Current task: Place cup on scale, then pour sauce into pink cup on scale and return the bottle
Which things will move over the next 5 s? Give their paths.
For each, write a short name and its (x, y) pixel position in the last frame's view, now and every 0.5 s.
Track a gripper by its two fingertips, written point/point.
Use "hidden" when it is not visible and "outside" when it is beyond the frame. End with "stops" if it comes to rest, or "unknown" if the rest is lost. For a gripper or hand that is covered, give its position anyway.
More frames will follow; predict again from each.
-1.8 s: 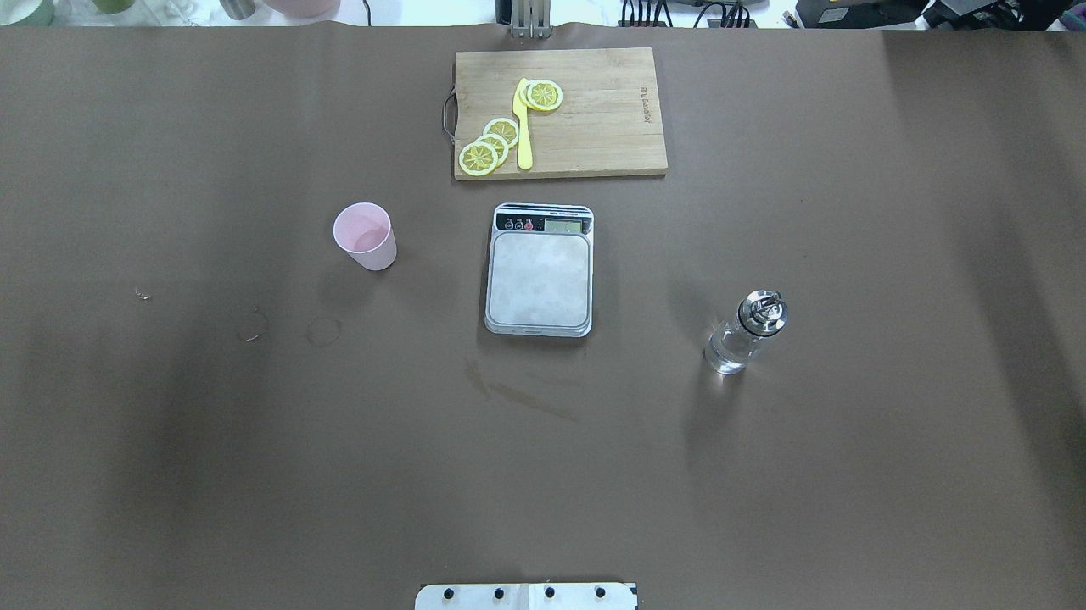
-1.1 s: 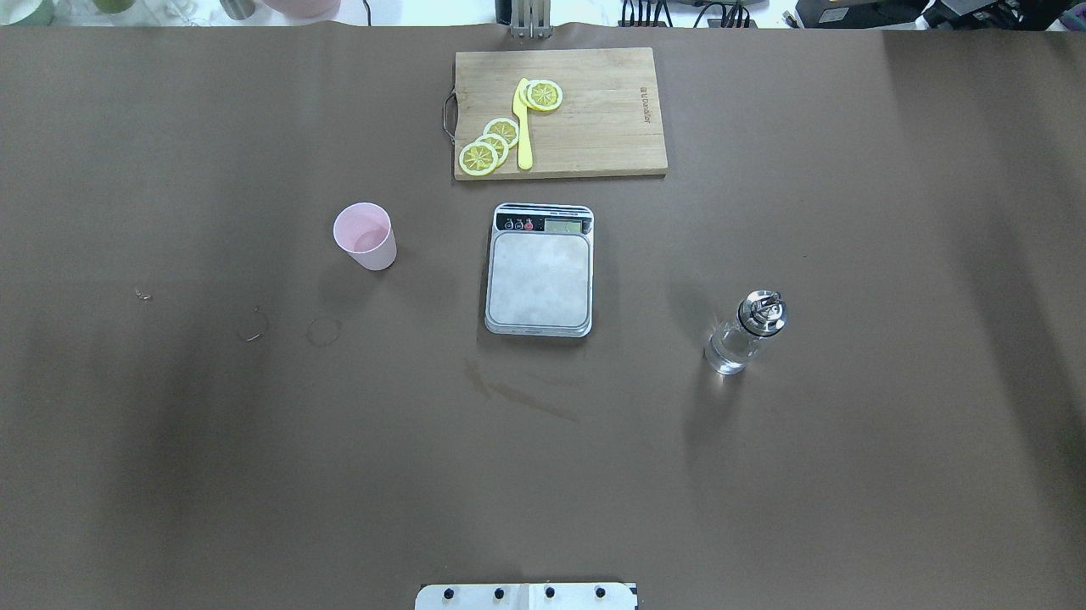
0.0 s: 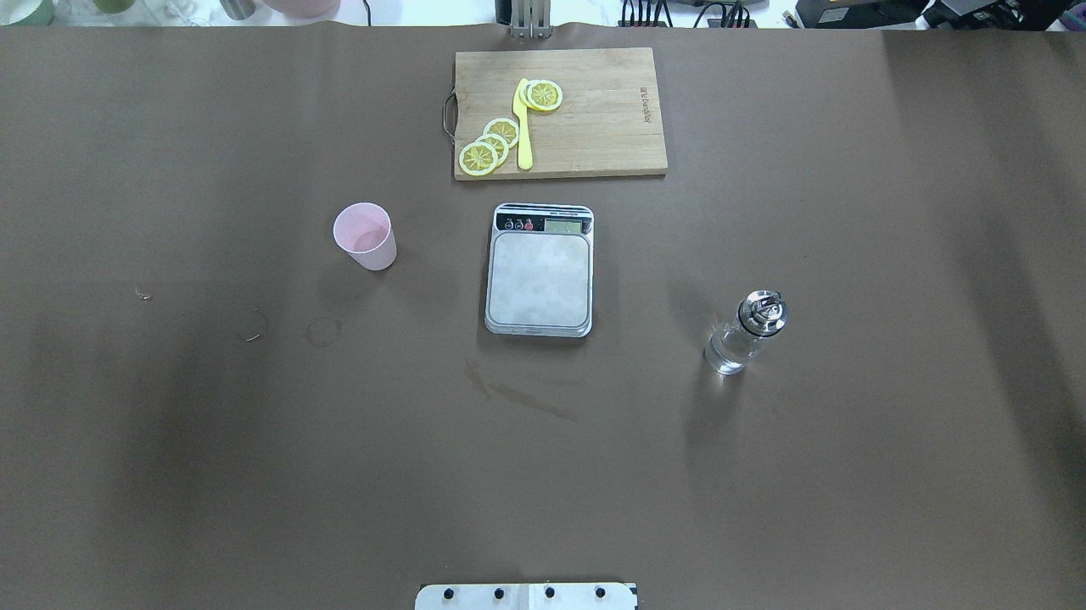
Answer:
robot's left gripper: outside outside outside outside outside outside outside/(53, 165) (212, 193)/(281, 190) (257, 196)/(322, 192) (282, 204)/(344, 201) (300, 221)/(355, 218)

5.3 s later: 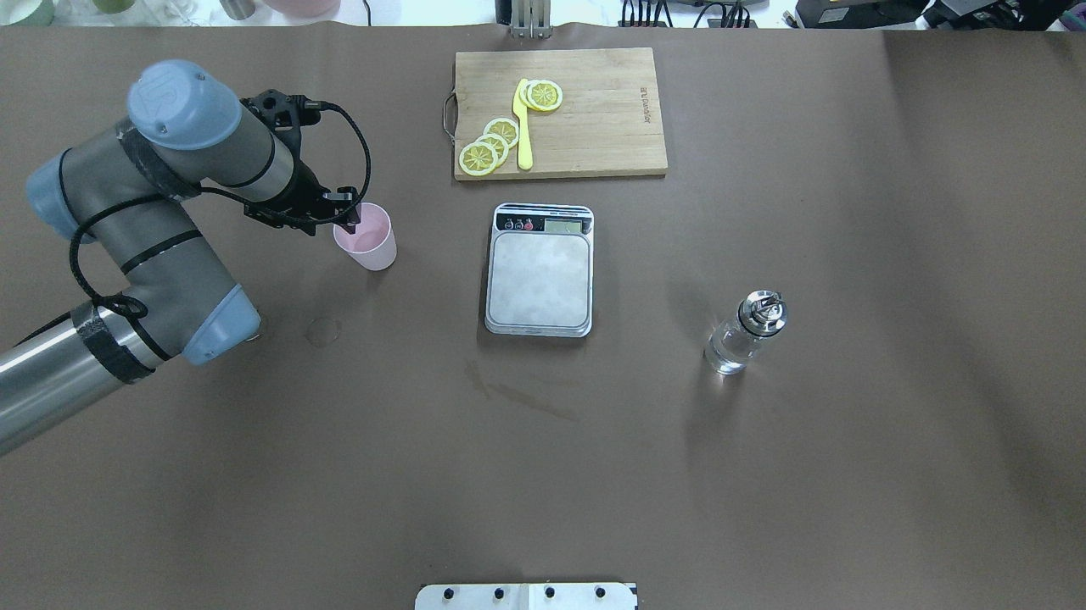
pink plastic cup: (365, 236) (361, 228) (383, 189) (435, 175) (500, 203) (539, 238) (549, 248) stops
robot's left gripper: (312, 227)/(355, 225) (341, 237)/(343, 237) (345, 182)/(347, 182) (410, 171)/(412, 171) (470, 206)/(472, 206) (514, 242)/(516, 241) (523, 251)/(526, 250) (494, 246)/(542, 227) (445, 226)/(512, 201) (418, 223)/(487, 199) (413, 226)/(481, 203)
robot's right gripper: outside outside outside (1010, 165)/(1076, 144) (942, 216)/(1010, 197) (923, 225)/(991, 205) (919, 226)/(986, 206) (908, 219)/(975, 196) (880, 237)/(950, 210) (855, 302)/(922, 278) (812, 366)/(881, 337)

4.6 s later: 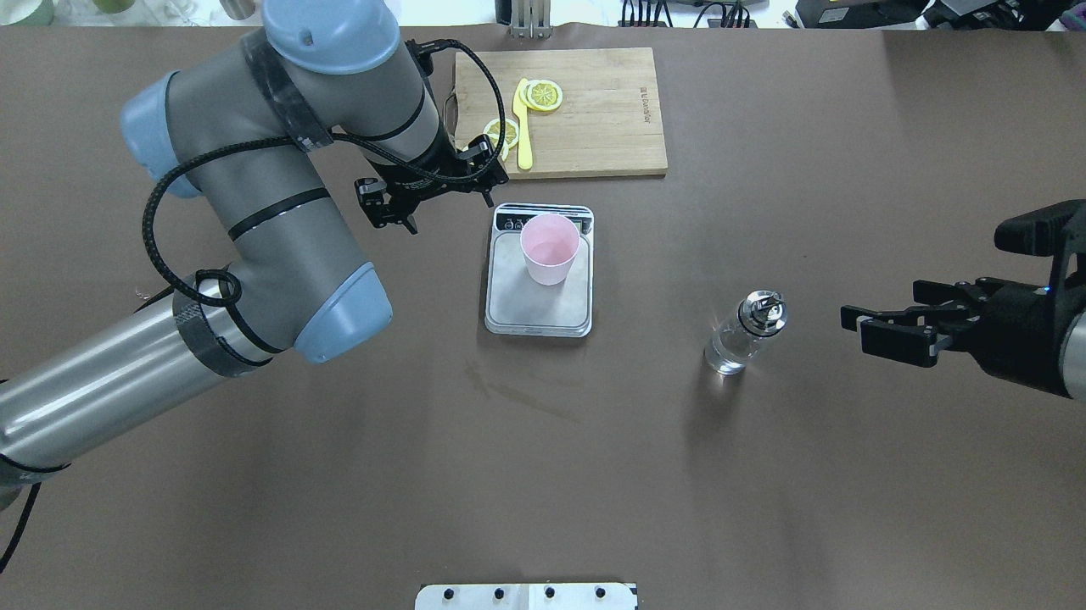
robot's left gripper: (416, 224)/(485, 200) (411, 227)/(480, 203) (405, 230)/(473, 206) (403, 230)/(471, 207) (401, 230)/(468, 208) (398, 232)/(465, 211) (398, 233)/(465, 212) (397, 233)/(464, 212) (394, 233)/(461, 212) (380, 214)/(448, 194) (375, 210)/(443, 190)
robot's right gripper: (844, 316)/(911, 292) (806, 376)/(876, 345) (781, 400)/(848, 372) (766, 404)/(828, 379) (734, 401)/(796, 374) (737, 389)/(796, 364) (734, 366)/(794, 341) (730, 351)/(790, 328) (724, 345)/(784, 322) (713, 337)/(768, 316) (711, 335)/(764, 312)

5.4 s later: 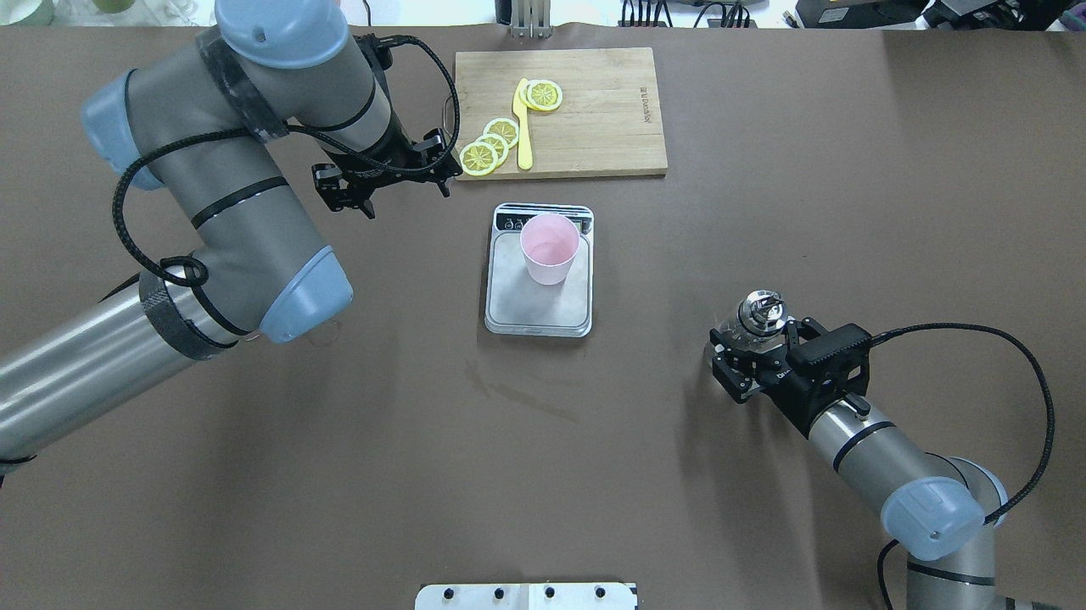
clear glass sauce bottle with metal spout: (745, 334) (751, 324) (759, 305) (754, 266) (711, 222) (711, 218) (703, 213) (685, 207) (680, 201) (668, 196) (664, 190)
robot's left gripper: (375, 209)/(442, 190) (374, 210)/(442, 190) (359, 194)/(428, 175) (319, 170)/(388, 155) (229, 134)/(300, 127) (116, 113)/(188, 123) (53, 121)/(125, 135) (46, 133)/(117, 146) stops
robot's right gripper: (711, 332)/(762, 311) (715, 322)/(755, 306) (720, 305)/(763, 285) (722, 272)/(767, 245) (687, 238)/(729, 205) (699, 235)/(734, 198) (684, 225)/(712, 187) (672, 218)/(692, 180) (679, 210)/(688, 171) (667, 203)/(671, 164) (666, 198)/(665, 159)

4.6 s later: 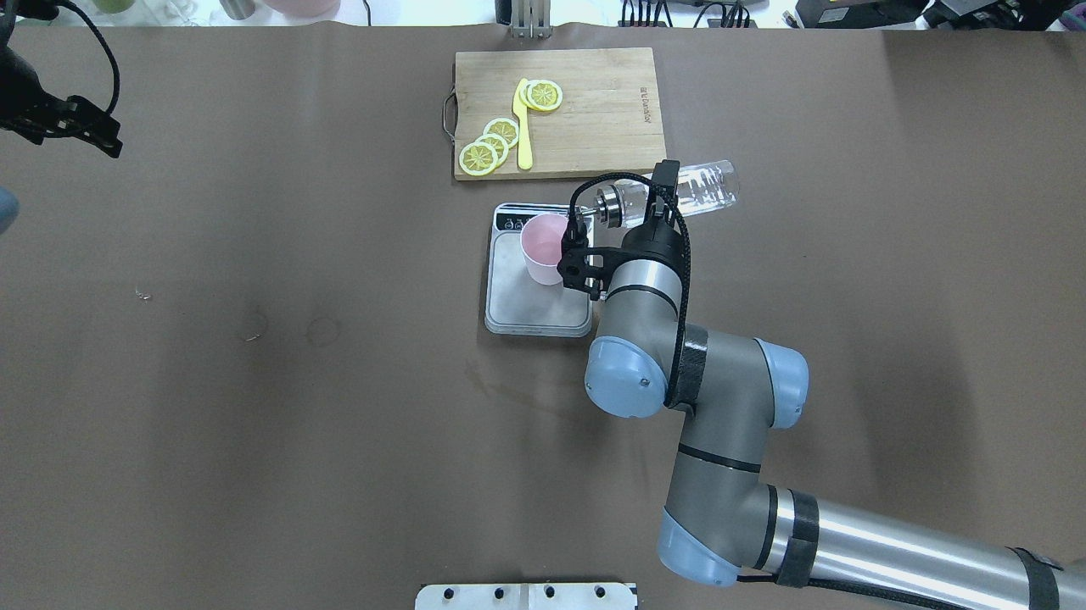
clear glass sauce bottle with metal spout: (665, 195) (664, 189) (663, 183) (661, 183) (669, 181) (717, 166) (774, 164) (805, 178) (810, 192) (810, 201) (809, 208)
robot's right gripper: (665, 203)/(669, 164) (667, 196)/(664, 157) (666, 191)/(662, 152) (660, 187)/(664, 147) (656, 192)/(676, 153) (694, 178)/(729, 141) (751, 181)/(797, 155) (769, 184)/(813, 170) (778, 193)/(820, 181) (779, 202)/(819, 191) (778, 207)/(818, 196)

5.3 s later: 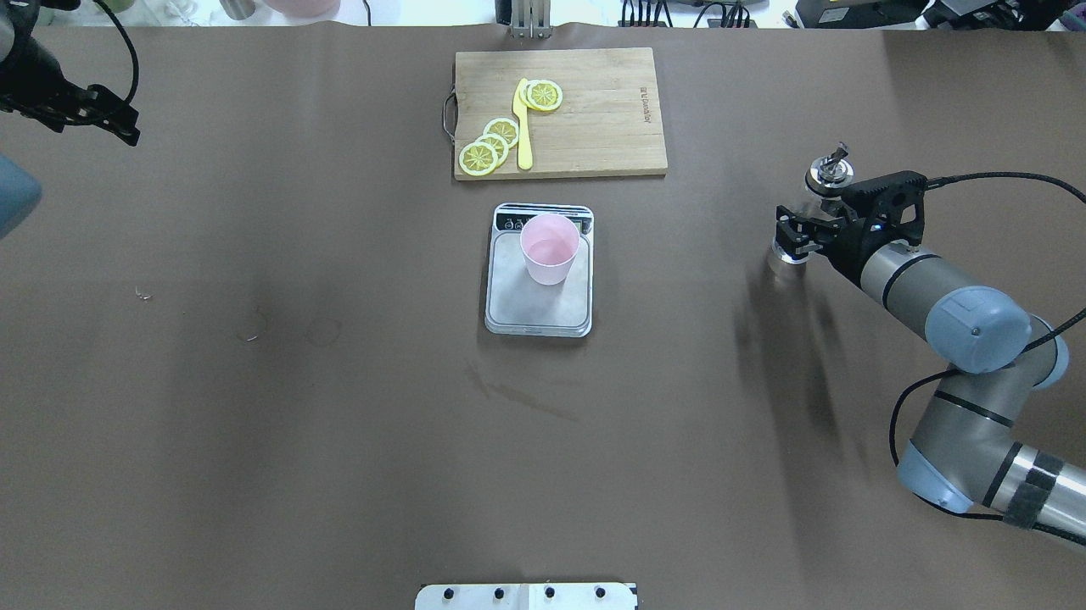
robot's left gripper: (64, 126)/(133, 139) (66, 126)/(135, 139) (67, 126)/(135, 139) (68, 126)/(136, 138) (70, 124)/(137, 137) (70, 124)/(138, 137) (70, 124)/(137, 137) (86, 115)/(154, 128) (84, 112)/(152, 125) outside outside
robot's right gripper: (779, 210)/(819, 200) (780, 214)/(820, 204) (777, 214)/(817, 203) (771, 212)/(811, 202) (765, 214)/(820, 200) (786, 225)/(845, 209) (824, 250)/(884, 232) (888, 223)/(949, 209) (1036, 147)/outside outside outside

